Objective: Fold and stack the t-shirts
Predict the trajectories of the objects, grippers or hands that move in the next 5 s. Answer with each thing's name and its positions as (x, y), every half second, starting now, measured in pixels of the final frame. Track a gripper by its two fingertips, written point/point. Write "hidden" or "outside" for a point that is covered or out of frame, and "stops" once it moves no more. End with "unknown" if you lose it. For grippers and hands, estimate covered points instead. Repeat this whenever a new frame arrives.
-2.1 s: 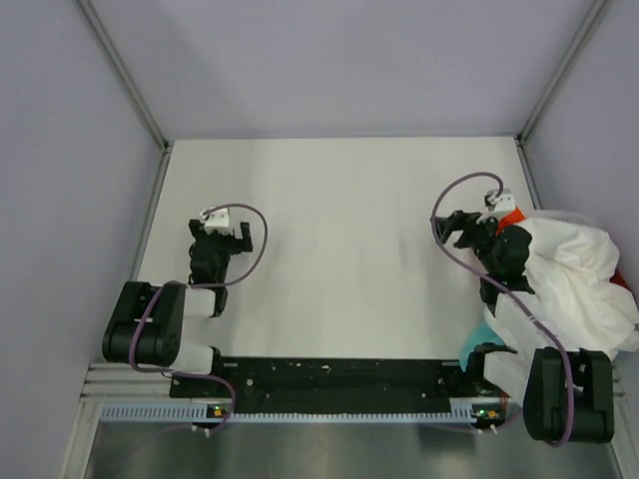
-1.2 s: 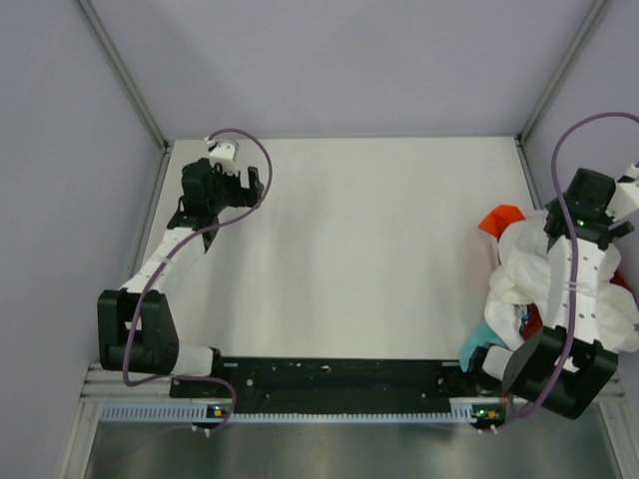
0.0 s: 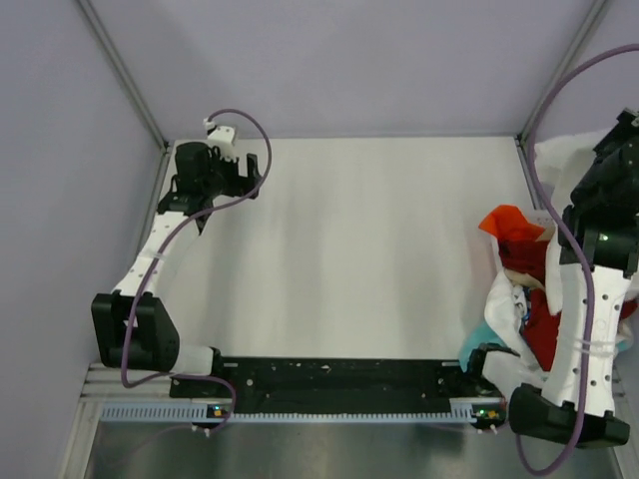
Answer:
white t-shirt with floral print: (587, 208) (416, 141) (288, 274) (291, 292) (288, 288) (288, 289) (282, 272) (320, 270) (325, 265) (318, 258) (305, 242)
robot's left gripper: (229, 172)/(261, 178) (173, 170)/(208, 169) (137, 180)/(174, 177) (151, 201)/(186, 199) (153, 201)/(188, 200) (154, 212)/(190, 214) (150, 185)/(187, 189) (292, 234)/(304, 256) (274, 281)/(281, 306) (259, 276)/(259, 276) (242, 225)/(251, 234)
robot's right gripper: outside (374, 79)/(374, 78) (324, 179)/(341, 165) (300, 267)/(312, 234) (296, 350)/(286, 324) (287, 338)/(286, 337) (317, 194)/(317, 194) (395, 219)/(396, 219) (382, 198)/(405, 193) (357, 238)/(358, 237) (358, 231)/(358, 230)

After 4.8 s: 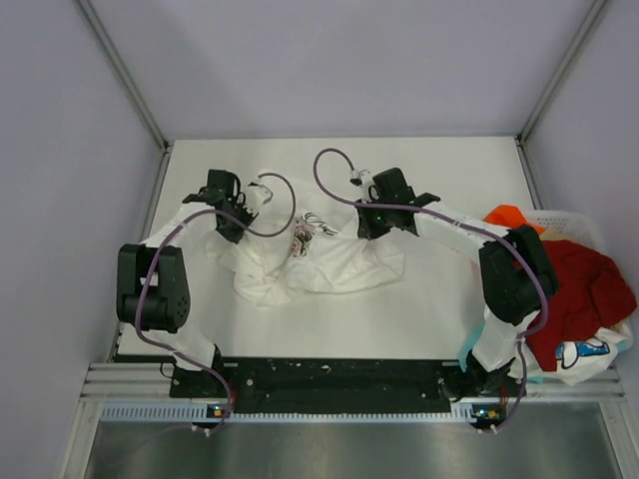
white t-shirt with floral print: (305, 242) (305, 240) (306, 226) (314, 215) (308, 240) (298, 276) (261, 256) (241, 245) (231, 248) (266, 241) (326, 224)
robot's left gripper: (241, 237)/(241, 238) (247, 228)/(256, 240) (273, 285)/(275, 300) (257, 256)/(257, 256) (207, 154)/(207, 154) (175, 161)/(175, 161) (248, 153)/(248, 153) (225, 133)/(250, 152) (161, 155)/(194, 165) (178, 195)/(206, 211) (194, 218)/(217, 239)
robot's right gripper: (359, 234)/(360, 234) (361, 230)/(361, 230) (366, 210)/(366, 210) (388, 185)/(389, 184) (453, 115)/(453, 115) (526, 112)/(527, 111) (390, 106)/(391, 105) (303, 237)/(316, 215) (295, 270)/(301, 254) (355, 200)/(355, 200) (398, 156)/(420, 151)

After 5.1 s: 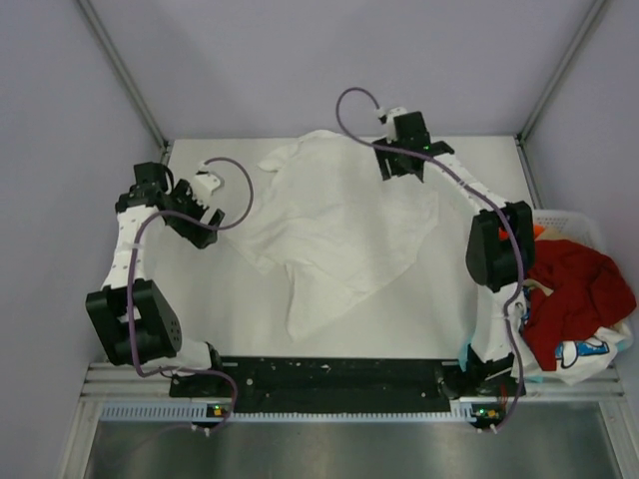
white t-shirt with floral print: (334, 222) (341, 211) (341, 211) (341, 203) (341, 195) (341, 193) (338, 190) (334, 186) (314, 238) (295, 150) (302, 164)
robot's left gripper: (194, 220)/(216, 240) (195, 221)/(218, 238) (193, 223)/(217, 238) (206, 231)/(229, 244) (224, 231)/(245, 246) (232, 234)/(250, 247) (244, 243)/(244, 243) (200, 175)/(200, 175) (188, 197)/(188, 197) (181, 78)/(181, 78) (194, 129)/(194, 129)
robot's right gripper: (384, 172)/(405, 164) (306, 321)/(307, 296) (299, 326)/(299, 323) (322, 261)/(322, 260) (353, 199)/(354, 199) (365, 174)/(365, 173) (379, 165)/(379, 165) (428, 157)/(429, 156) (423, 160)/(424, 159) (427, 14)/(428, 13) (435, 125)/(436, 125)

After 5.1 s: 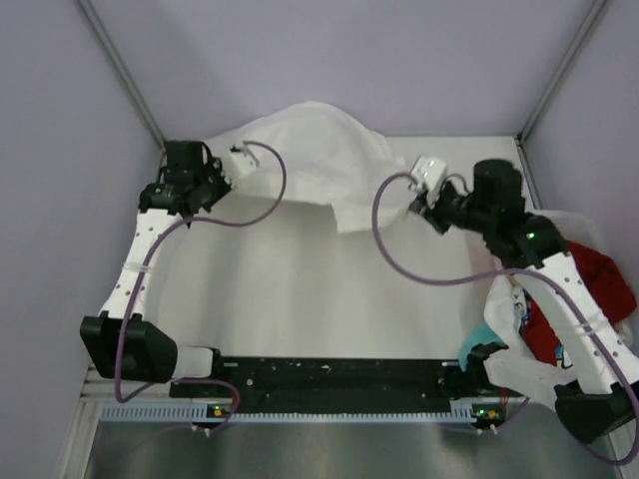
white t-shirt with floral print: (305, 168) (317, 237) (319, 242) (319, 242) (320, 236) (323, 225) (326, 219) (327, 219) (327, 219) (327, 219) (326, 227)
robot's left gripper: (212, 186)/(216, 191) (196, 258)/(205, 276) (221, 297)/(223, 318) (218, 320)/(218, 331) (218, 290)/(218, 290) (222, 249)/(222, 249) (227, 241)/(227, 241) (220, 230)/(224, 234) (192, 187)/(204, 197) (218, 254)/(228, 274) (219, 266)/(219, 266)
robot's right gripper: (409, 204)/(410, 204) (404, 283)/(404, 283) (421, 287)/(421, 287) (421, 287)/(421, 286) (425, 269)/(426, 268) (415, 221)/(415, 221) (420, 203)/(420, 202) (419, 206)/(419, 206) (426, 177)/(443, 169) (434, 243)/(453, 245) (440, 265)/(440, 265)

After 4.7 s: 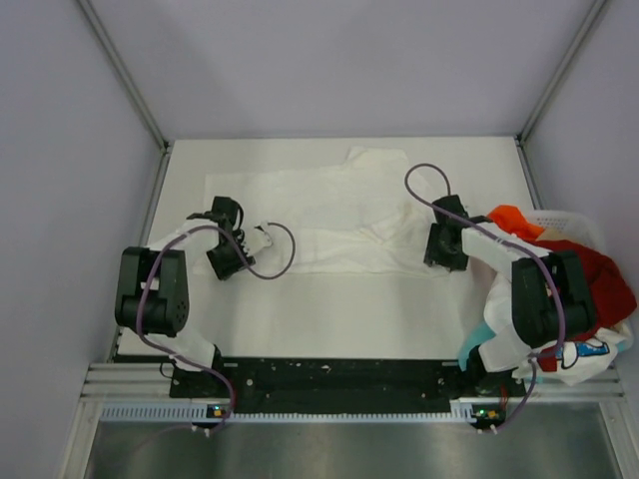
white t-shirt with floral print: (327, 219) (324, 232) (320, 246) (319, 246) (319, 246) (319, 246) (319, 246) (319, 246) (321, 248) (321, 249) (320, 256)
robot's left gripper: (219, 262)/(226, 278) (214, 269)/(214, 269) (196, 291)/(206, 306) (329, 231)/(331, 246) (387, 268)/(386, 278) (375, 270)/(375, 270) (371, 243)/(371, 243) (351, 232)/(353, 236) (326, 207)/(335, 221) (214, 289)/(221, 307) (211, 305)/(211, 305)
robot's right gripper: (433, 264)/(452, 268) (442, 278)/(443, 278) (443, 281)/(457, 288) (420, 271)/(420, 272) (426, 285)/(427, 285) (427, 286)/(428, 286) (427, 286)/(428, 286) (429, 285)/(429, 286) (442, 281)/(454, 287) (439, 303)/(452, 311) (444, 307)/(444, 308)

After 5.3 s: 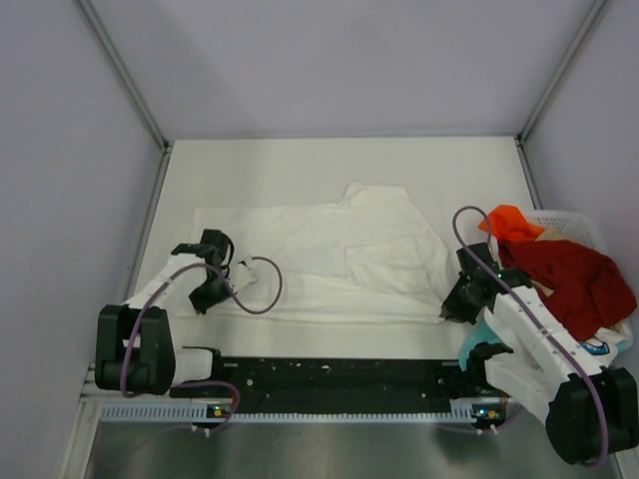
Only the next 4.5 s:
white t-shirt with floral print: (319, 261) (319, 270) (319, 271) (319, 271) (319, 272) (319, 279) (319, 292) stops
robot's left gripper: (199, 312)/(199, 312) (193, 269)/(212, 289) (185, 217)/(209, 219) (194, 220)/(212, 217) (211, 226)/(211, 226) (199, 234)/(199, 234) (195, 265)/(195, 265) (190, 255)/(192, 256) (181, 241)/(191, 248) (258, 241)/(266, 249)
robot's right gripper: (445, 316)/(445, 316) (429, 278)/(454, 292) (396, 185)/(416, 189) (393, 193)/(401, 195) (387, 203)/(387, 203) (399, 226)/(399, 226) (416, 279)/(417, 279) (420, 277)/(421, 278) (424, 265)/(438, 269) (399, 249)/(404, 250)

